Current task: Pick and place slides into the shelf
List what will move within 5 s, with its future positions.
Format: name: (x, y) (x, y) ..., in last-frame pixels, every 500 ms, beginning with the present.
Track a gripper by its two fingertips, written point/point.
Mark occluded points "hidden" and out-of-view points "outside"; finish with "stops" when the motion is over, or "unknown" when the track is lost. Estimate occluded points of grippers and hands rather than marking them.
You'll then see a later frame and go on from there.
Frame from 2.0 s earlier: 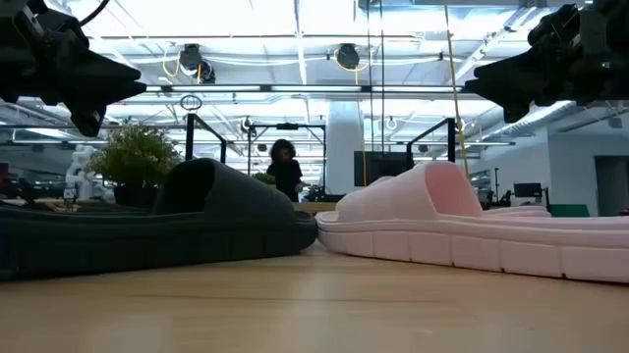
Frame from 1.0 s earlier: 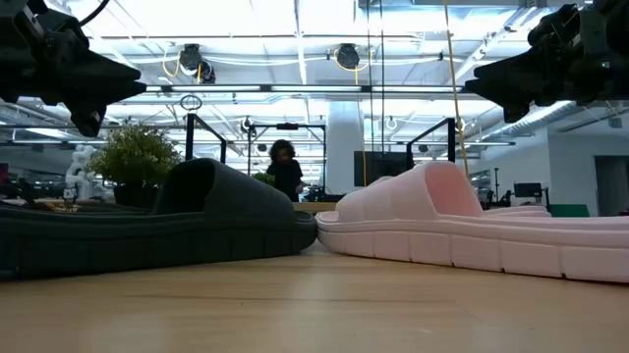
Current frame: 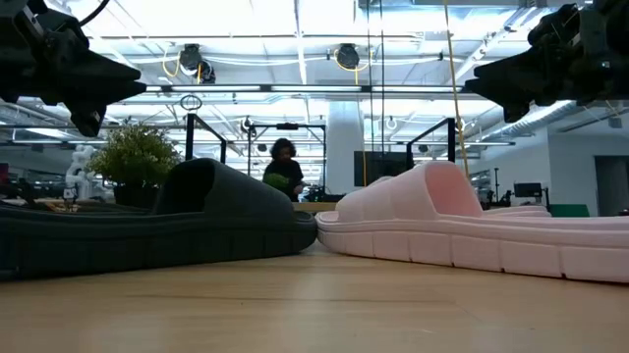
robot's left gripper: (143, 85)/(138, 75) (143, 85)/(138, 74) (143, 50)/(138, 36) outside outside outside (155, 34)/(146, 25) (182, 58)/(176, 54) (211, 94)/(206, 91) (221, 98)/(212, 99) (217, 163)/(206, 169)
robot's right gripper: (470, 72)/(463, 84) (484, 2)/(474, 24) outside outside outside outside outside stops

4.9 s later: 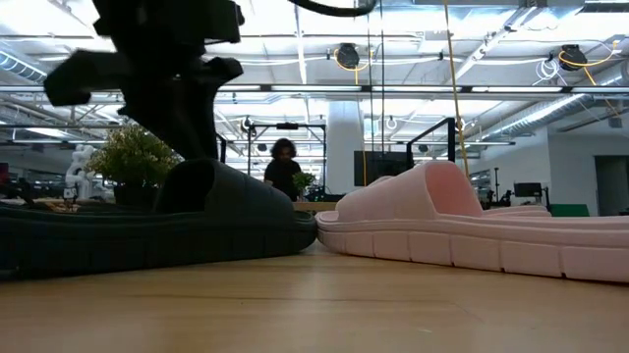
black slide sandal: (182, 212) (182, 212) (182, 212) (182, 212) (182, 212) (182, 212) (182, 212) (209, 115) (248, 81) (266, 107) (252, 137)
robot's left gripper: (215, 159)/(204, 164) (226, 155)/(218, 161) (232, 158)/(224, 164) (236, 154)/(222, 166) (240, 154)/(222, 170) (238, 185)/(219, 206) (242, 182)/(234, 192) (245, 114)/(245, 114) (274, 36)/(274, 36) (260, 104)/(260, 104) (260, 134)/(260, 134)

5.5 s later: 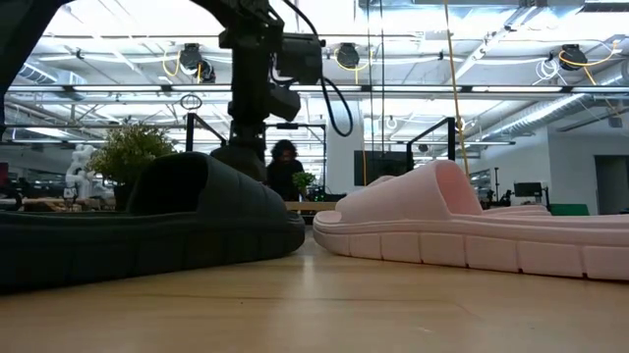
black slide sandal: (238, 168) (234, 176) (231, 182) (229, 183) (228, 183) (227, 184) (226, 184) (226, 184) (226, 184) hidden hidden
robot's left gripper: (248, 146)/(248, 146) (239, 156)/(239, 156) (241, 163)/(241, 163) (241, 166)/(241, 166) (240, 169)/(240, 169) (237, 172)/(236, 176) (236, 169)/(234, 179) (237, 157)/(236, 169) (232, 123)/(232, 126) (192, 64)/(161, 56) (192, 166)/(157, 177)

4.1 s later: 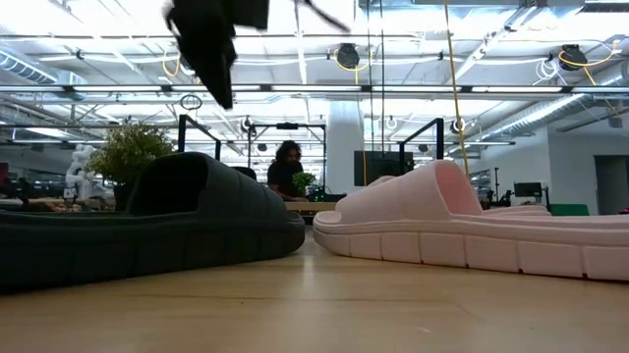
black slide sandal: (145, 227) (150, 225) (154, 223) (156, 222) (158, 219) (157, 93) (287, 24) (304, 113) (294, 138) (284, 163) (279, 173)
robot's left gripper: (228, 109)/(224, 106) (186, 80)/(150, 77) (204, 166)/(173, 178) (217, 168)/(193, 183) (226, 174)/(210, 188) (209, 111)/(209, 111) (277, 28)/(277, 28) (293, 107)/(293, 107) (284, 141)/(284, 141) (275, 153)/(275, 153) (273, 162)/(273, 162)

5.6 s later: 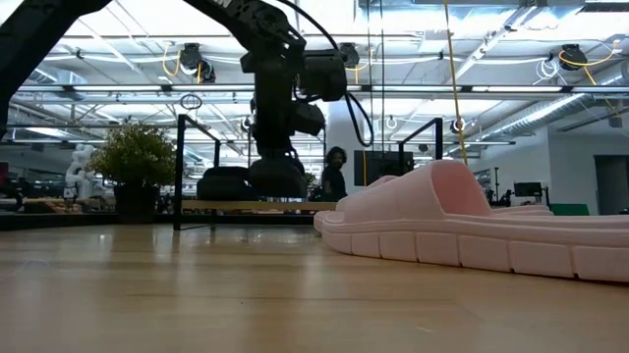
black slide sandal: (228, 184) (223, 184) (219, 184) (216, 184) (216, 184) (208, 184) stops
black slide sandal: (278, 177) (273, 181) (270, 183) (270, 182) (266, 184) stops
wooden shelf with black metal frame: (309, 181) (305, 181) (302, 181) (301, 181) (300, 181) (293, 181) stops
robot's left gripper: (273, 165)/(273, 165) (272, 168)/(272, 168) (264, 174)/(264, 174) (266, 169)/(266, 169) (262, 174)/(262, 174) (254, 179)/(254, 181) (256, 177)/(256, 185) (260, 166)/(261, 179) (263, 135)/(266, 146) (213, 21)/(219, 15) outside
robot's right gripper: outside outside outside outside outside outside outside outside outside outside (429, 58)/(411, 64)

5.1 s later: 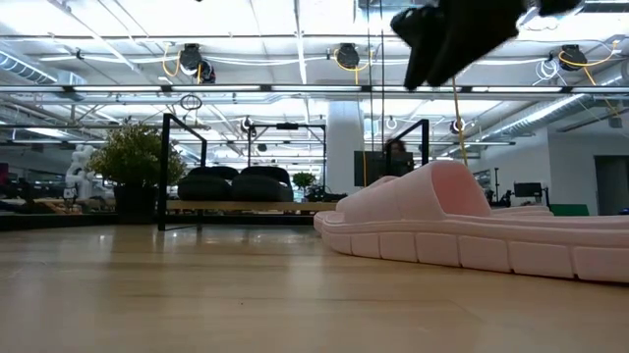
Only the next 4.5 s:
pink slide sandal: (430, 212) (430, 212) (430, 212) (430, 212) (431, 211) (423, 193) (400, 138) (378, 117) (374, 131) (381, 147)
robot's left gripper: outside (194, 11)/outside stops
robot's right gripper: (429, 88)/(410, 92) (410, 164)/(394, 156) (401, 165)/(387, 157) (414, 198)/(400, 186) (407, 197)/(402, 192) (391, 174)/(391, 174) (367, 123)/(367, 123) (364, 99)/(364, 99) (377, 118)/(377, 118) (386, 137)/(386, 137)

